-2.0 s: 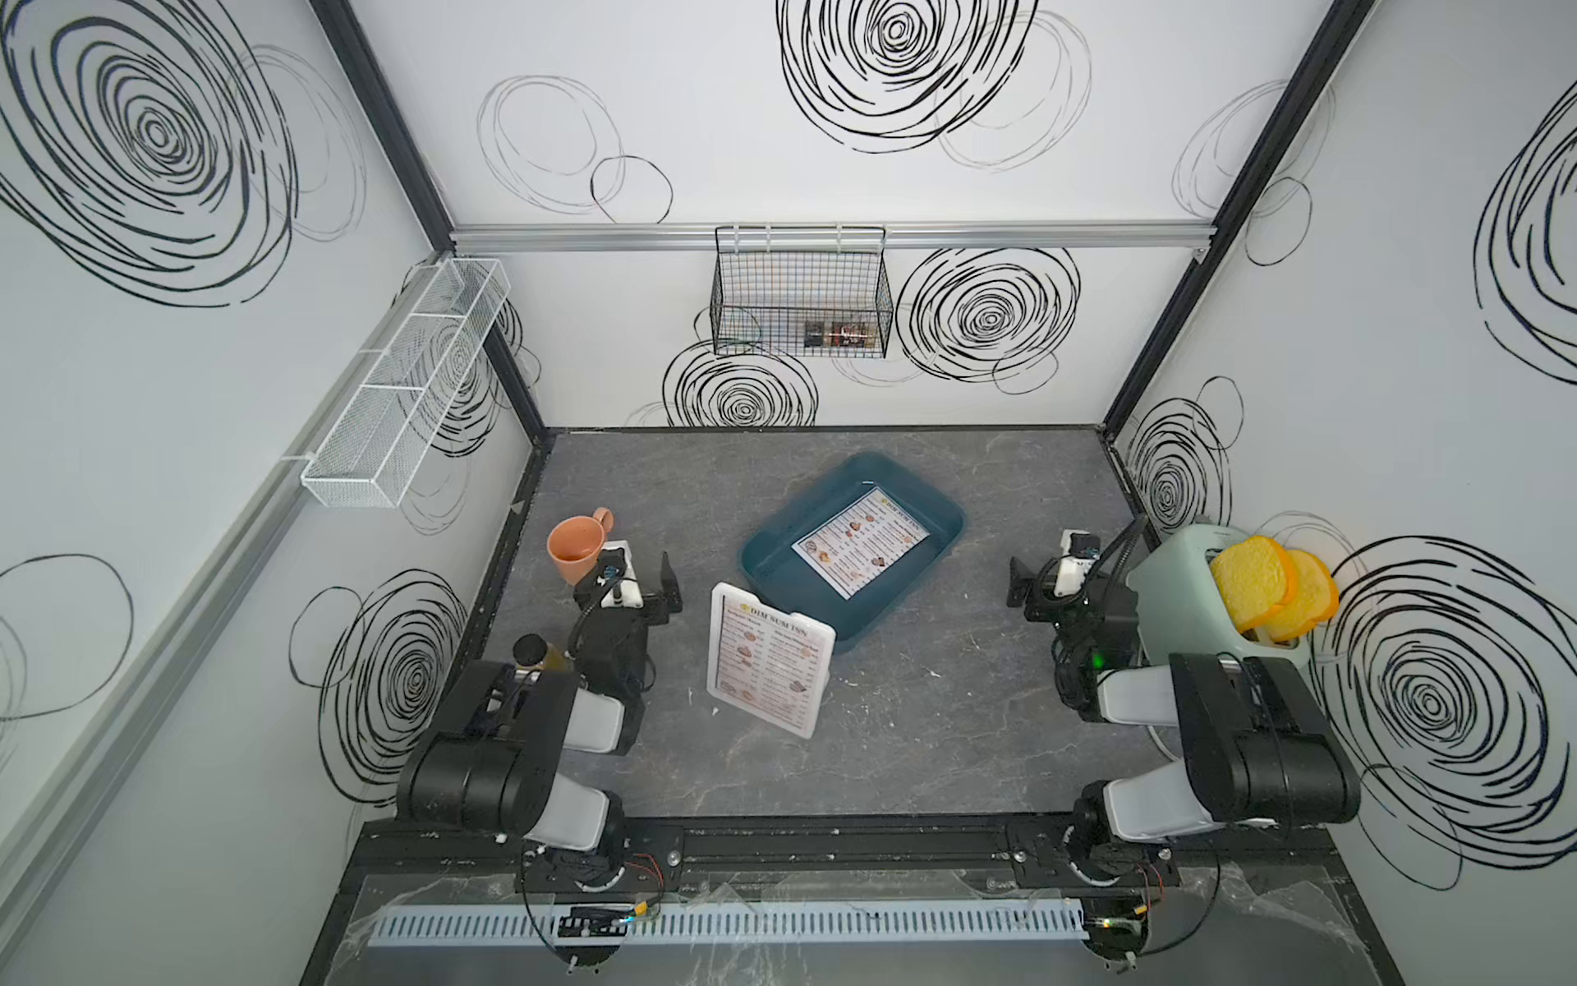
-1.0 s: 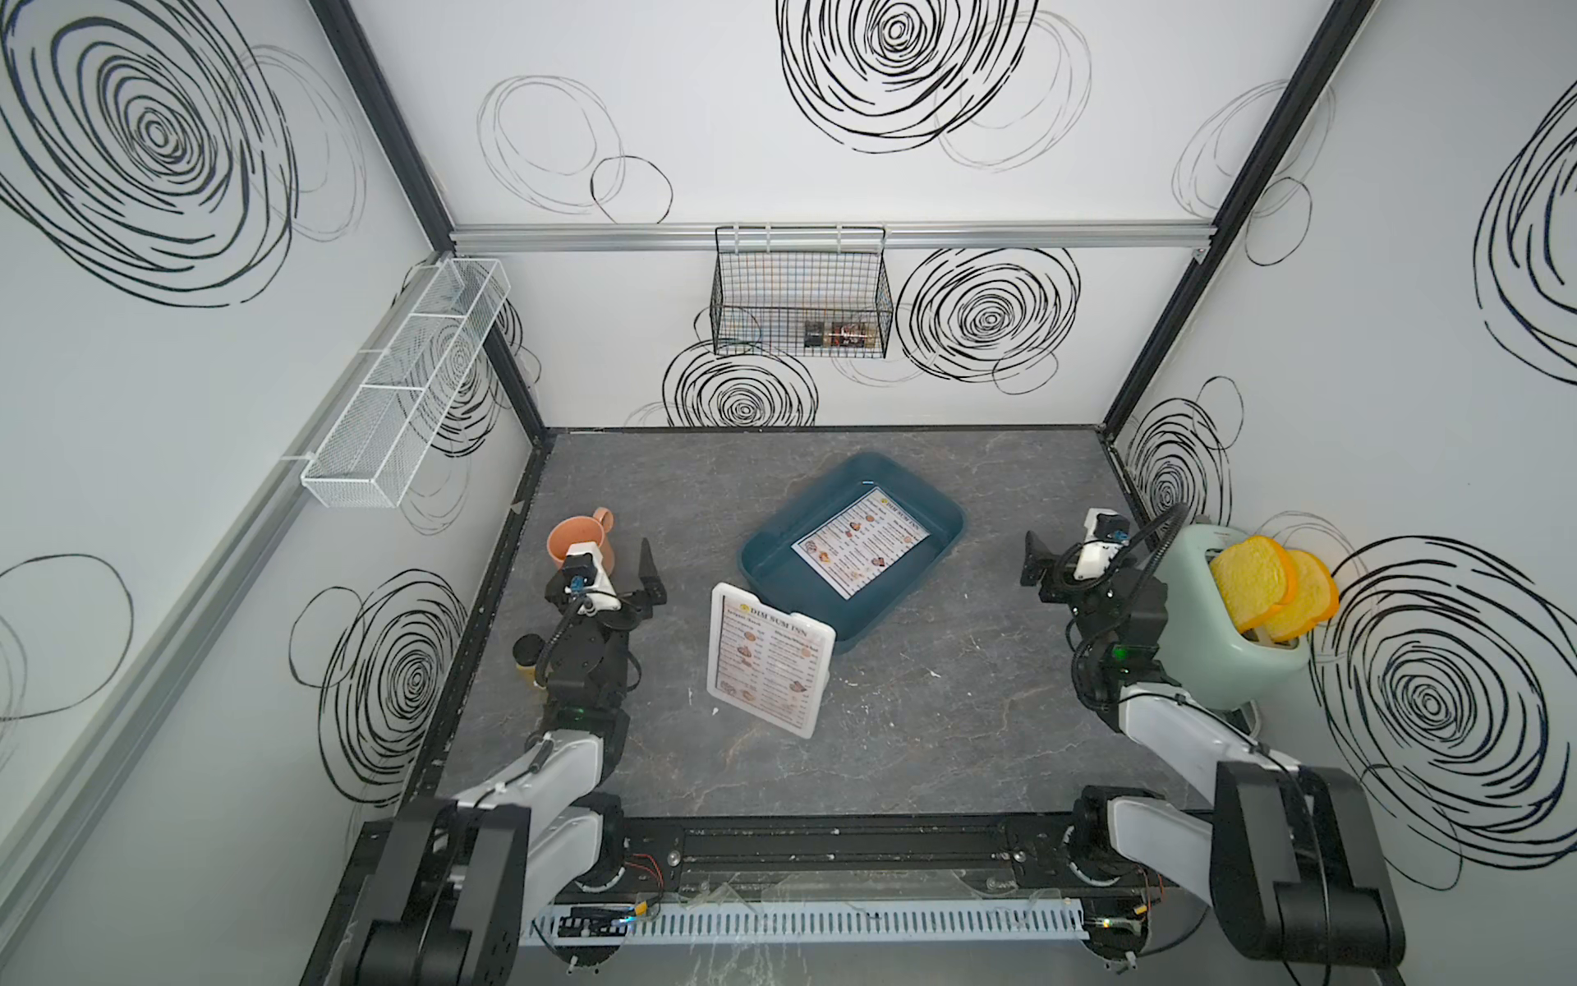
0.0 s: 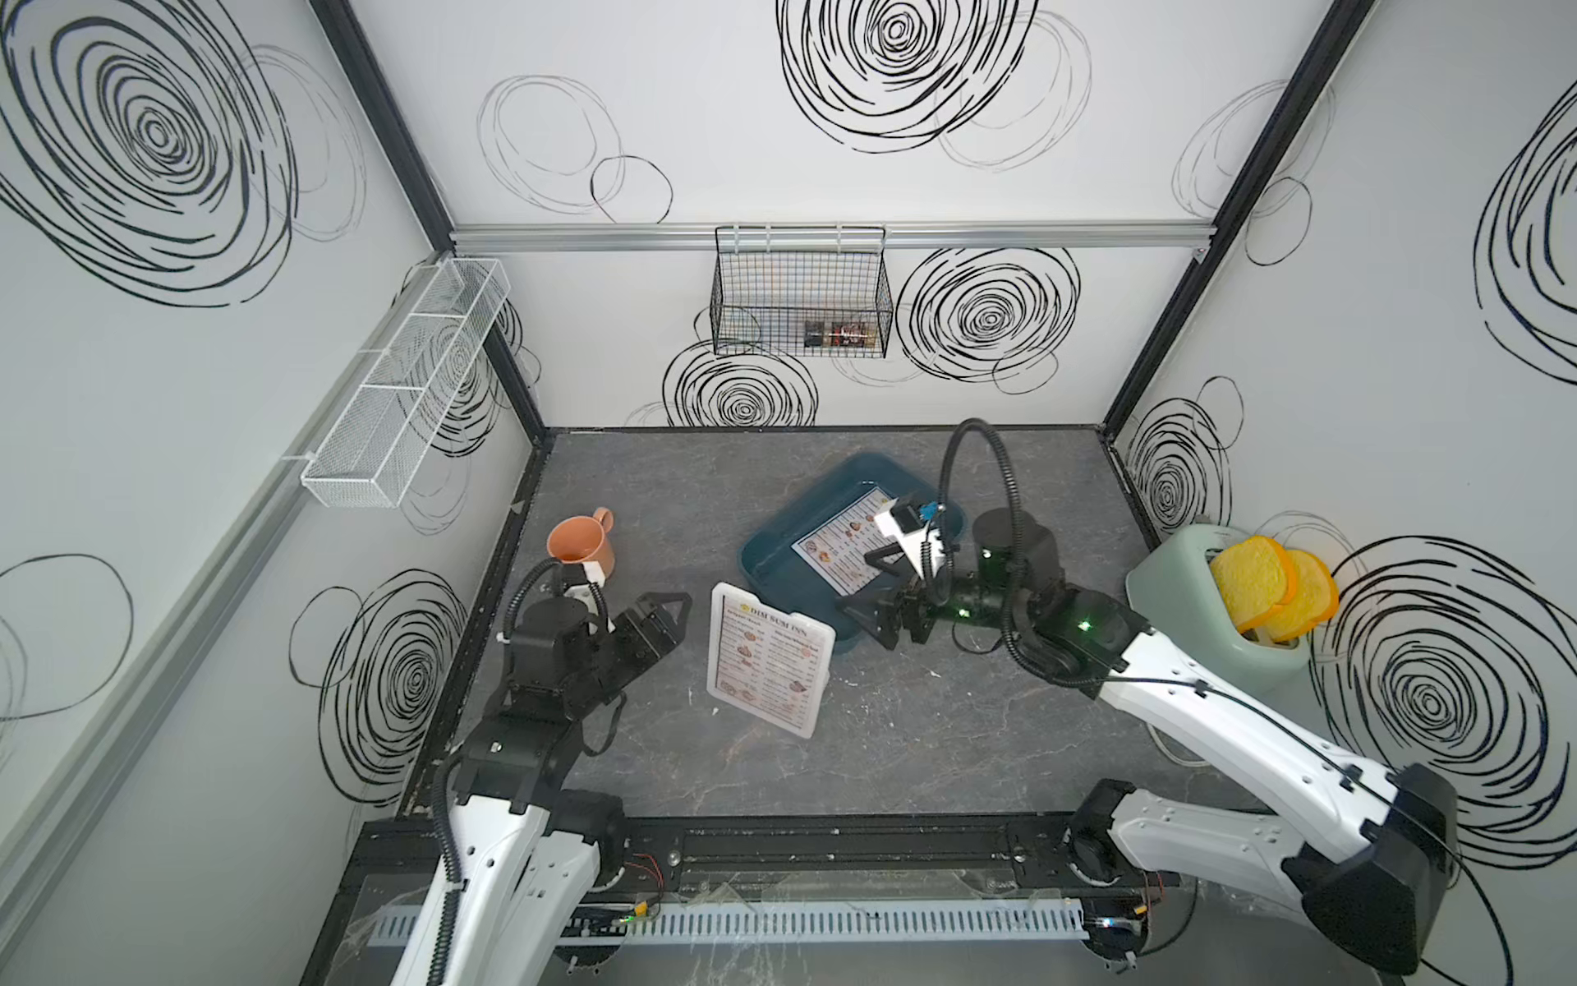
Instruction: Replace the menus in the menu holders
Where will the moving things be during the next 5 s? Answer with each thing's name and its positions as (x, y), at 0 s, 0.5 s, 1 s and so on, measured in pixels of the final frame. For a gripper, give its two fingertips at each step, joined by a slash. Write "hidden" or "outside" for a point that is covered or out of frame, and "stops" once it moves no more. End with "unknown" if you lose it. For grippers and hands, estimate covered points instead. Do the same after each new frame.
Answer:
robot's left gripper: (657, 626)/(691, 599) (742, 669)/(770, 652) (741, 655)/(765, 641) (734, 652)/(760, 640) (737, 656)/(763, 644) (739, 658)/(765, 647) (743, 656)/(767, 646) stops
robot's right gripper: (836, 602)/(866, 559) (794, 675)/(811, 644) (807, 624)/(819, 614) (770, 614)/(782, 612) (764, 617)/(772, 616) (784, 579)/(795, 578) (771, 613)/(784, 611) (765, 620)/(778, 618) (769, 616)/(780, 614) (780, 608)/(796, 605) (785, 616)/(786, 615)

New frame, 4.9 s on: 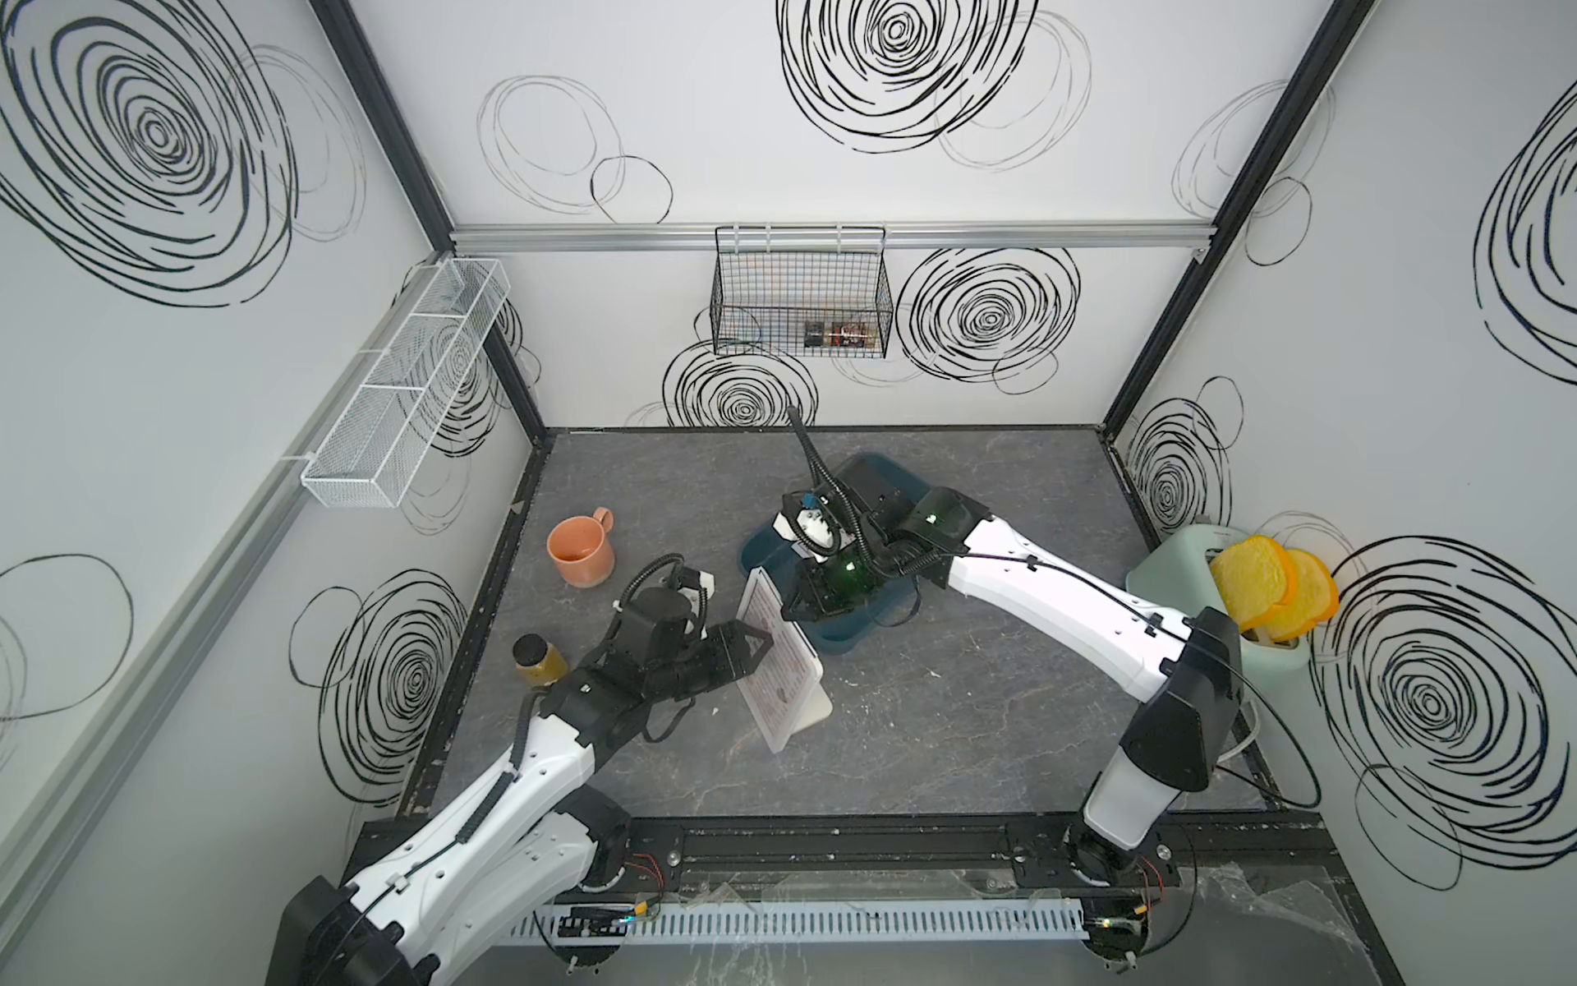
printed menu sheet: (774, 656) (774, 646) (788, 582) (842, 537) (867, 528) (872, 547) (957, 554) (1090, 696) (1064, 717) (1040, 712) (1040, 717)
robot's left gripper: (750, 651)/(774, 641) (749, 651)/(774, 641) (714, 598)/(754, 592) (707, 501)/(765, 552) (830, 470)/(855, 558) (855, 522)/(857, 536) (910, 553)/(911, 556) (1073, 682)/(1075, 684) (1045, 673)/(1047, 674) (1011, 673)/(1018, 677) (979, 636)/(1030, 666)
robot's right gripper: (784, 616)/(787, 615) (783, 603)/(784, 603) (795, 528)/(796, 527) (881, 503)/(882, 502) (916, 528)/(917, 527) (924, 523)/(924, 522) (985, 504)/(1046, 431) (1130, 435)/(1227, 401) (1015, 505)/(1089, 480) (1009, 512)/(1079, 492) (1017, 501)/(1090, 489)

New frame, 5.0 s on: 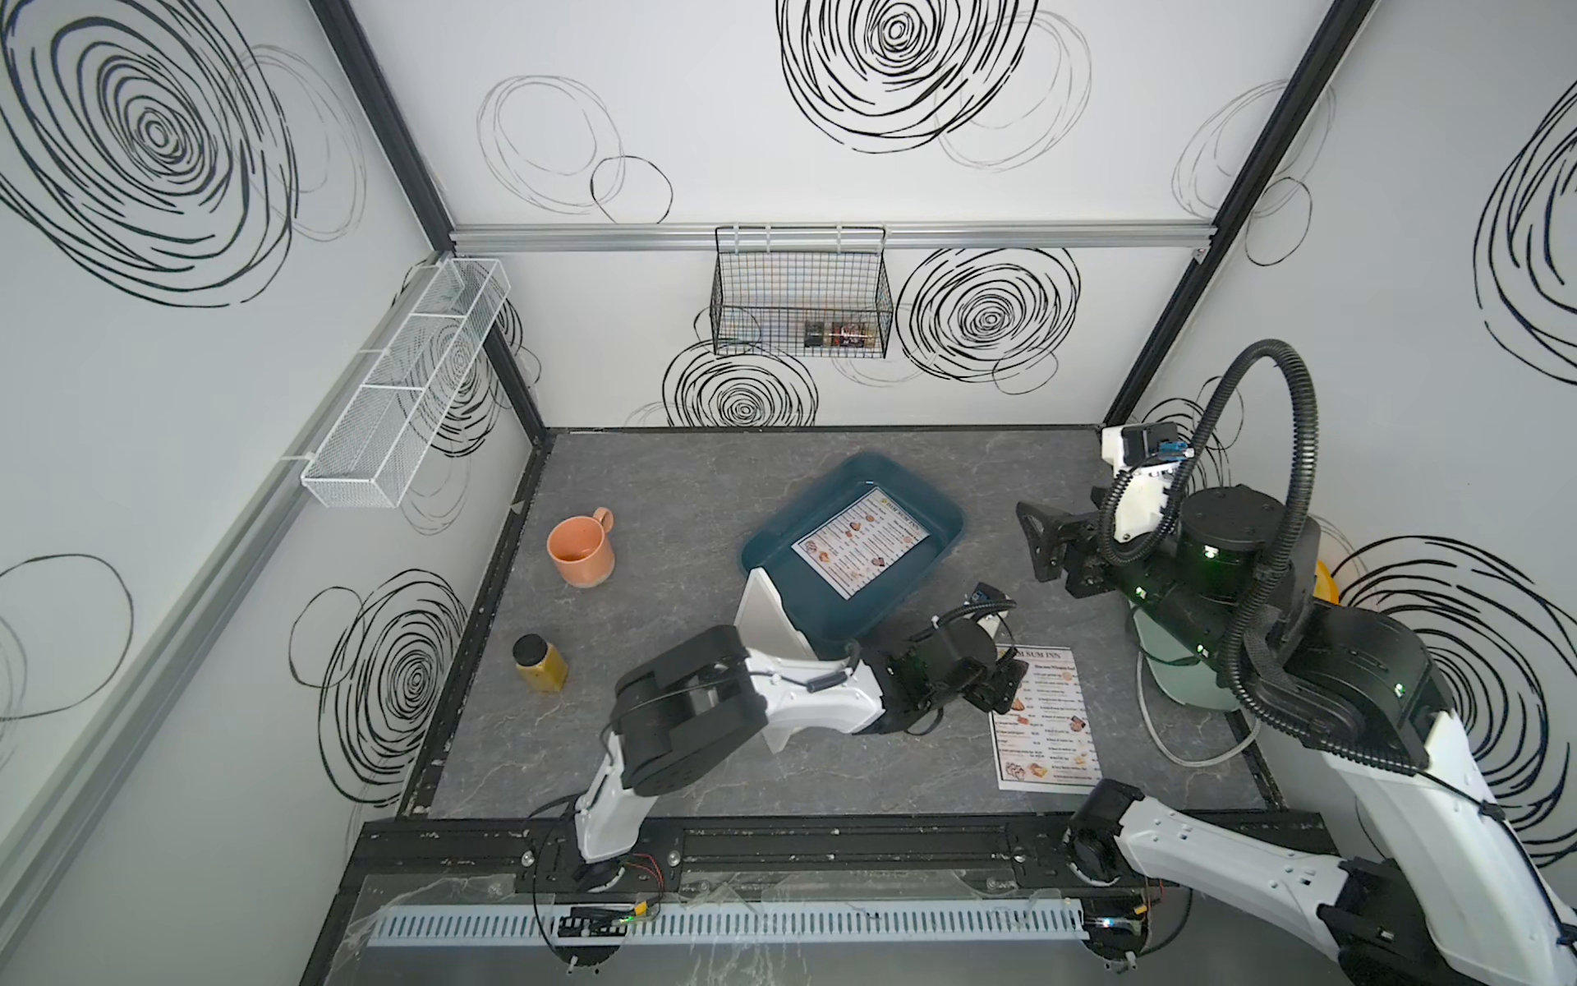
white menu holder: (774, 661) (774, 661) (774, 661) (764, 657) (717, 642) (684, 634) stops
printed menu sheet: (860, 542) (860, 542) (860, 542) (860, 542) (860, 542) (860, 542) (860, 542) (868, 542) (897, 556) (916, 556) (890, 566)
teal plastic tray: (853, 550) (853, 550) (853, 550) (853, 550) (853, 550) (853, 550) (853, 550) (861, 552) (892, 564) (913, 561) (907, 561)
robot's left gripper: (980, 639)/(1030, 668) (868, 598)/(913, 617) (651, 546)/(687, 524) (629, 565)/(662, 542) (606, 584)/(639, 559) (593, 594)/(628, 566) (715, 565)/(759, 541) (800, 616)/(855, 598) (788, 609)/(842, 594) (795, 600)/(838, 592) (802, 592)/(836, 587)
robot's right gripper: (1017, 504)/(1089, 492) (954, 505)/(1018, 485) (809, 667)/(857, 629) (791, 678)/(807, 667) (754, 644)/(759, 640) (698, 629)/(717, 613) (853, 517)/(886, 512) (899, 525)/(930, 530) (941, 569)/(982, 575) (936, 540)/(979, 546) (885, 561)/(925, 563)

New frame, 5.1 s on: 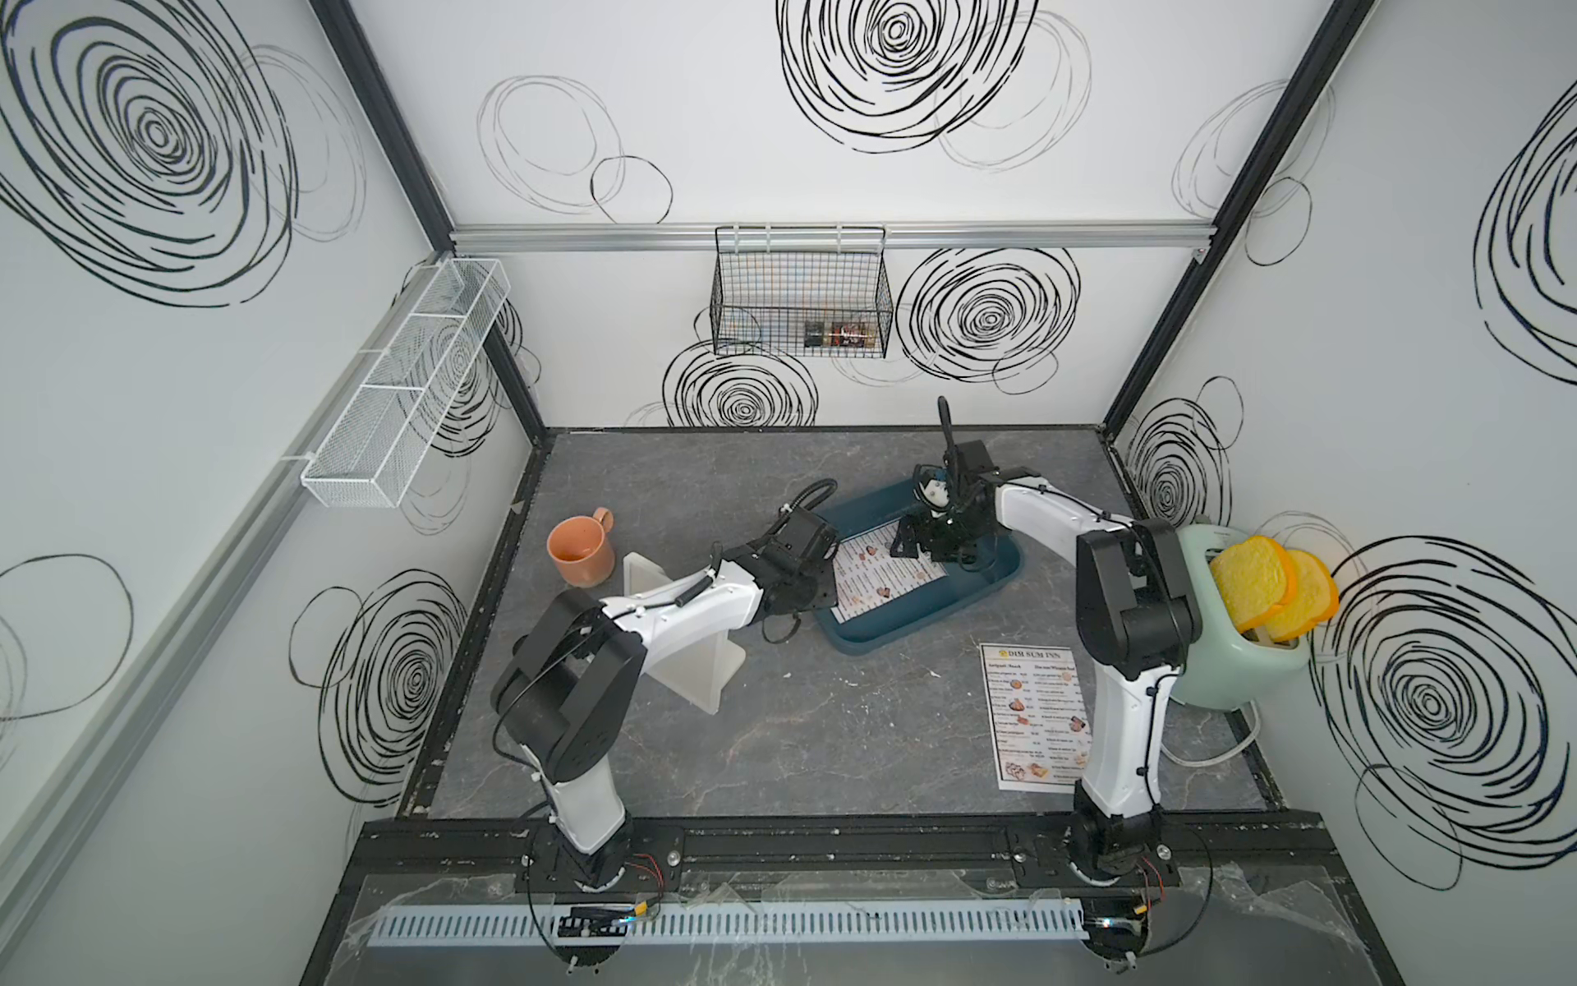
printed menu sheet: (880, 569) (873, 569) (857, 569) (848, 569) (853, 572) (880, 545) (898, 481) (861, 472) stops
robot's left gripper: (802, 590)/(833, 585) (802, 588)/(828, 585) (802, 589)/(827, 587) (800, 589)/(825, 587) (799, 588)/(826, 585) (779, 545)/(818, 539) (770, 518)/(800, 505) (810, 523)/(798, 520) (799, 511)/(792, 511) (806, 508)/(805, 507) (821, 489)/(821, 488)
robot's right gripper: (893, 554)/(933, 558) (890, 548)/(929, 552) (851, 570)/(879, 582) (849, 570)/(870, 587) (844, 581)/(856, 591) (873, 548)/(878, 554) (905, 489)/(908, 492) (868, 479)/(867, 480) (863, 486)/(863, 488) (863, 490)/(863, 493) (968, 451)/(983, 478)

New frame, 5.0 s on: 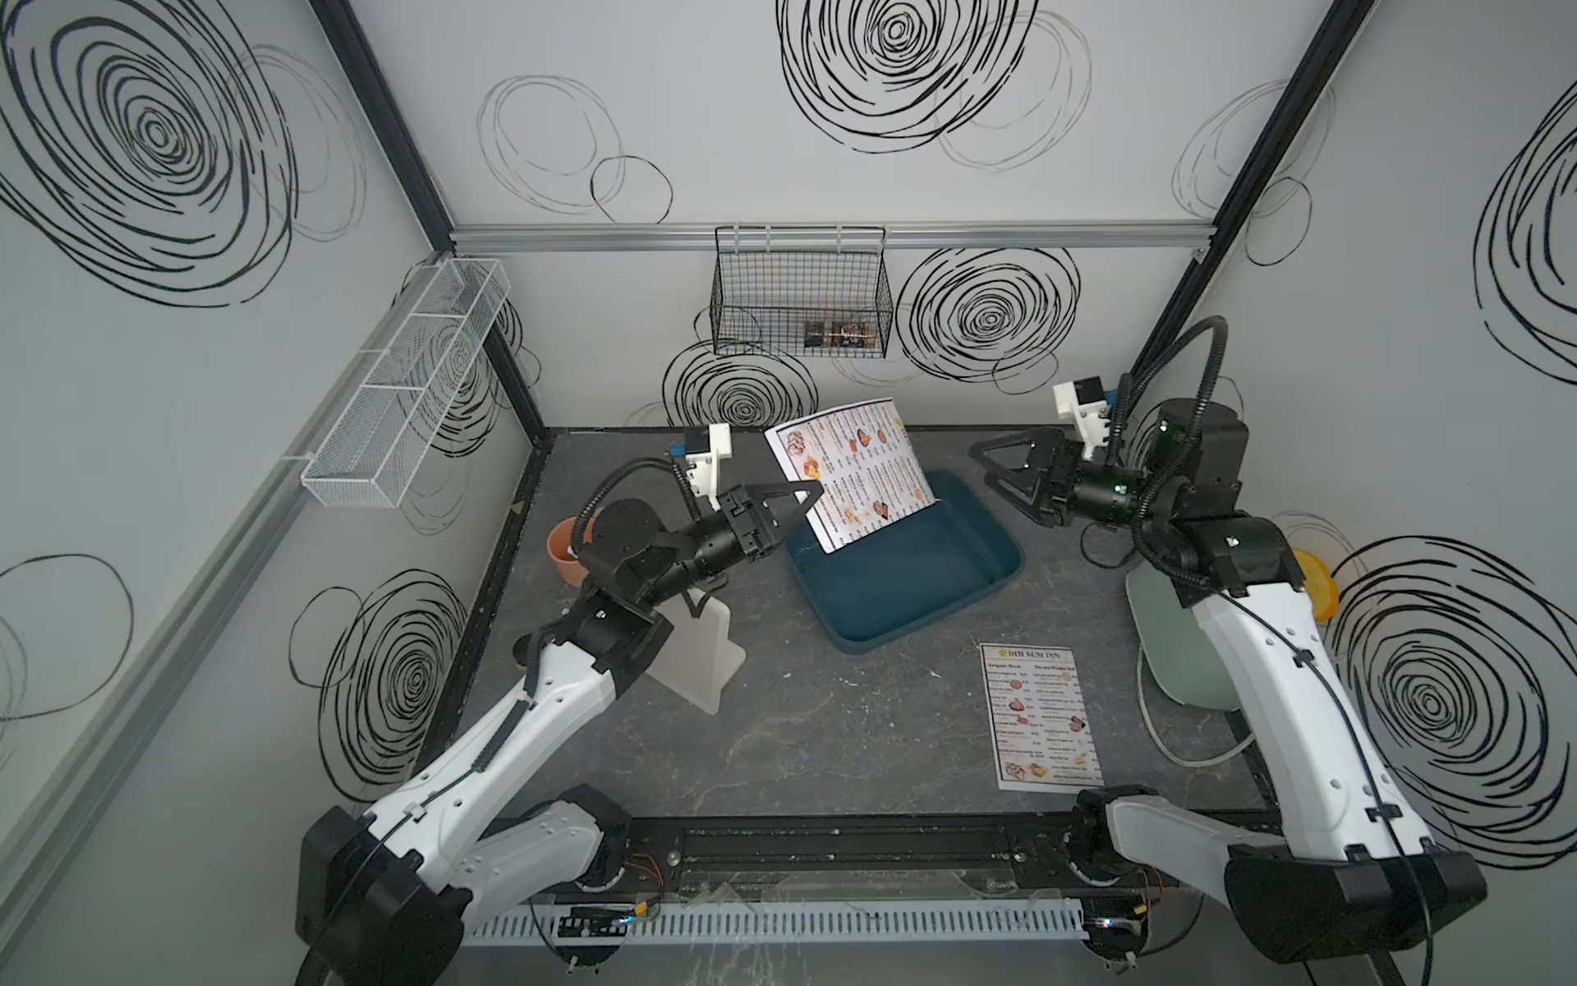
printed menu sheet: (850, 473) (838, 495) (829, 482) (821, 474) (826, 479) (826, 486) (763, 528) (752, 545) (755, 545) (762, 547) (768, 553)
robot's left gripper: (821, 489)/(821, 488) (842, 477)/(842, 476) (826, 476)/(827, 475) (813, 479)/(813, 479) (791, 504)/(798, 478) (664, 577)/(691, 549) (643, 651)/(670, 624) stops
robot's right gripper: (968, 451)/(983, 478) (904, 498)/(903, 546) (879, 462)/(861, 513) (867, 464)/(859, 483) (867, 464)/(867, 466) (827, 501)/(828, 501) (769, 535)/(770, 535) (760, 544)/(761, 544) (766, 545)/(767, 544) (779, 541)/(779, 541) (785, 547)/(785, 547)

